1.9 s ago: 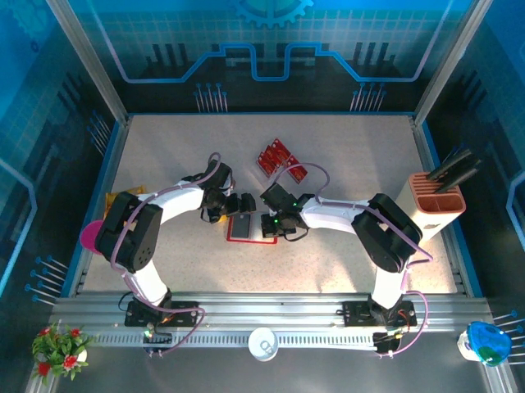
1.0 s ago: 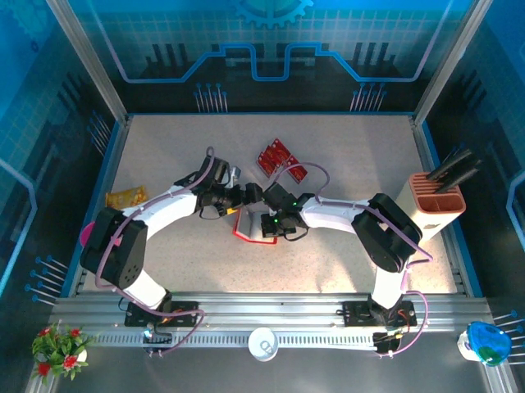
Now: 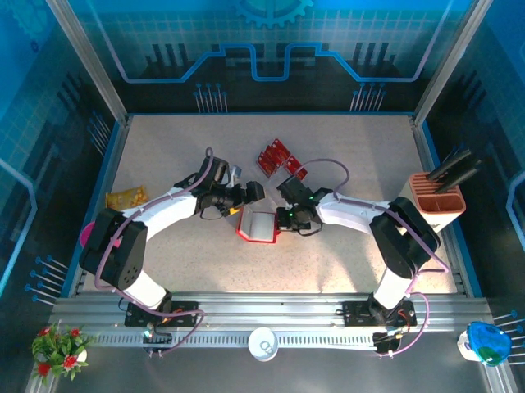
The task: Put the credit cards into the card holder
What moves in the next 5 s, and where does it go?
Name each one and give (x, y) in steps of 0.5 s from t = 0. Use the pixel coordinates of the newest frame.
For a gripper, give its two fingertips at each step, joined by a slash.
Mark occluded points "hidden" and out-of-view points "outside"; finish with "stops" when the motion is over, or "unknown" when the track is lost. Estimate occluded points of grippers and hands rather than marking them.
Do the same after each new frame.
robot's left gripper: (243, 207)/(264, 197) (263, 211)/(284, 202) (262, 217)/(283, 208) (254, 187)/(274, 173) (221, 189)/(241, 174) (220, 204)/(243, 193) (231, 215)/(255, 211) (228, 222)/(253, 220) (227, 222)/(253, 224) stops
robot's right gripper: (282, 227)/(282, 227) (284, 222)/(291, 224) (299, 217)/(307, 219) (279, 211)/(286, 212) (240, 216)/(245, 215) (267, 232)/(269, 231) (269, 233)/(272, 233) (269, 233)/(271, 233) (271, 229)/(274, 229) (278, 219)/(286, 220) (275, 219)/(283, 220)

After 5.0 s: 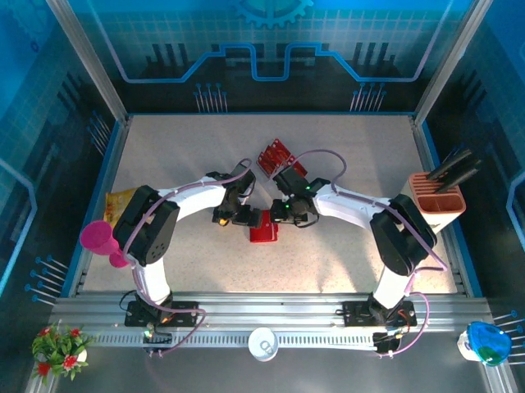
robot's right gripper: (275, 219)/(283, 220) (279, 220)/(279, 220) (278, 219)/(279, 219) (271, 219)/(272, 219) (269, 221)/(270, 221) (268, 222)/(268, 222) (267, 224)/(268, 224) (268, 224)/(268, 224) (268, 226)/(269, 226) stops

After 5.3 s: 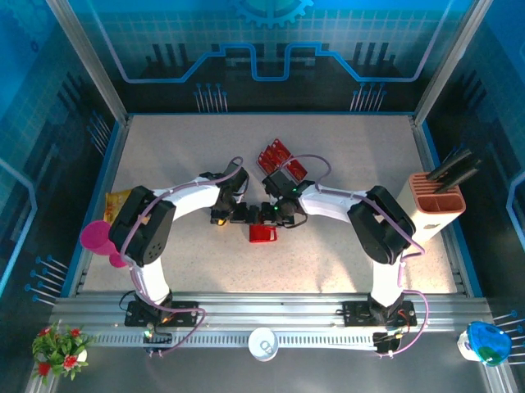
robot's right gripper: (267, 229)/(267, 229) (266, 225)/(266, 225) (265, 225)/(271, 226) (271, 219)/(278, 220) (272, 220)/(280, 221) (272, 224)/(277, 224) (276, 223)/(277, 223) (275, 222)/(276, 222) (273, 222)/(274, 222) (274, 225)/(274, 225) (273, 226)/(273, 226)

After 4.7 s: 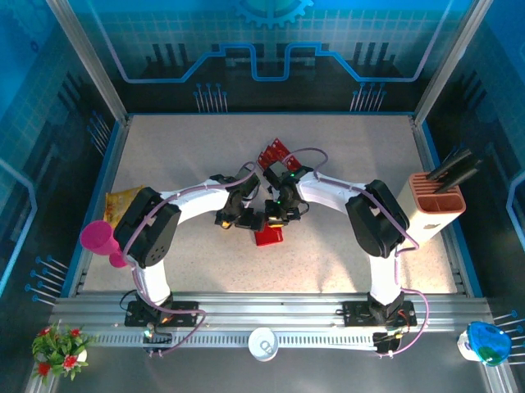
robot's left gripper: (230, 224)/(257, 230) (230, 225)/(257, 230) (230, 225)/(257, 230) (230, 223)/(256, 227) (230, 215)/(256, 218) (229, 223)/(255, 226) stops

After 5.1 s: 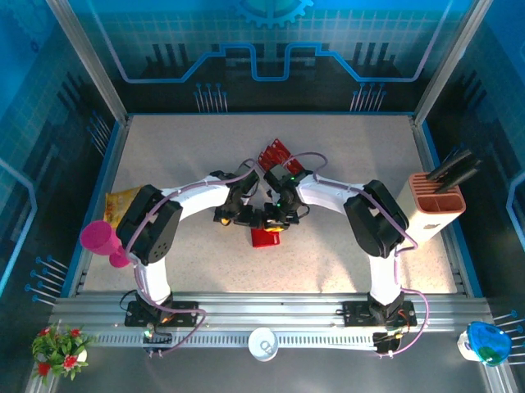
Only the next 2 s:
robot's left gripper: (228, 222)/(255, 227) (225, 213)/(251, 216) (214, 176)/(241, 175) (163, 183)/(191, 178) (173, 188)/(199, 187)
robot's right gripper: (268, 231)/(272, 231) (263, 219)/(277, 221) (288, 177)/(314, 181) (332, 183)/(360, 179) (339, 190)/(366, 187)

